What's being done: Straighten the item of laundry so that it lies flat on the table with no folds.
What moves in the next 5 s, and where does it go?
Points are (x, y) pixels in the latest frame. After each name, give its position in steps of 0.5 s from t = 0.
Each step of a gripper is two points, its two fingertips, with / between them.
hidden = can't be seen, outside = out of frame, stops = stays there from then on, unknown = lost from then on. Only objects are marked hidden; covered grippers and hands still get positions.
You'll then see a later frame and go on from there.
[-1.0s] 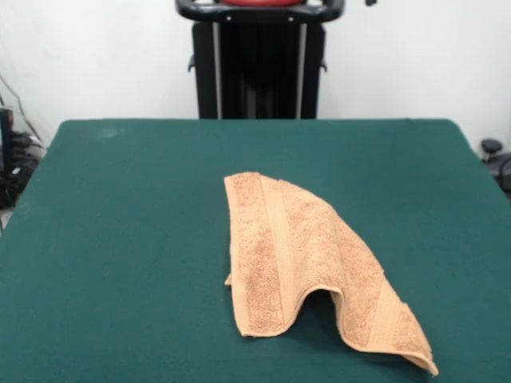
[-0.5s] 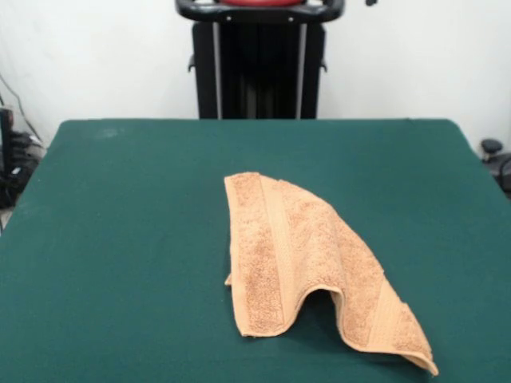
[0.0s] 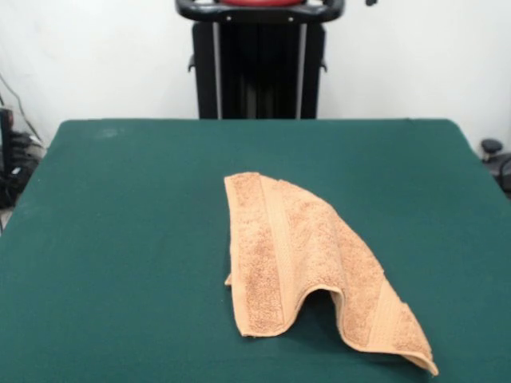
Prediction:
black robot gripper: (330, 5)/(369, 5) (330, 5)/(369, 5) (333, 5)/(366, 5) (342, 5)/(358, 5) (348, 6)/(357, 6) (348, 6)/(360, 6) (335, 5)/(373, 5) (331, 5)/(370, 6) stops

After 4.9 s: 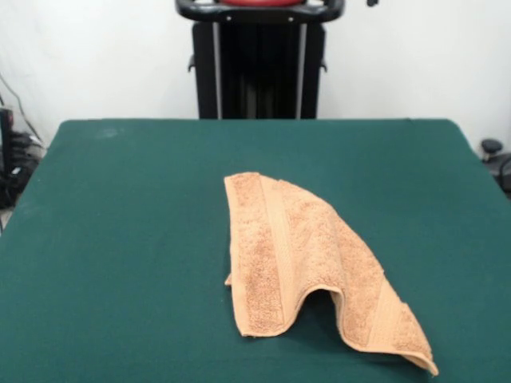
black robot gripper: (331, 5)/(370, 6) (331, 5)/(370, 6) (331, 5)/(370, 6) (331, 5)/(370, 6) (331, 5)/(370, 6) (331, 5)/(370, 6) (341, 5)/(361, 6) (347, 6)/(355, 6) (343, 6)/(359, 6) (333, 5)/(368, 6) (331, 5)/(370, 6)

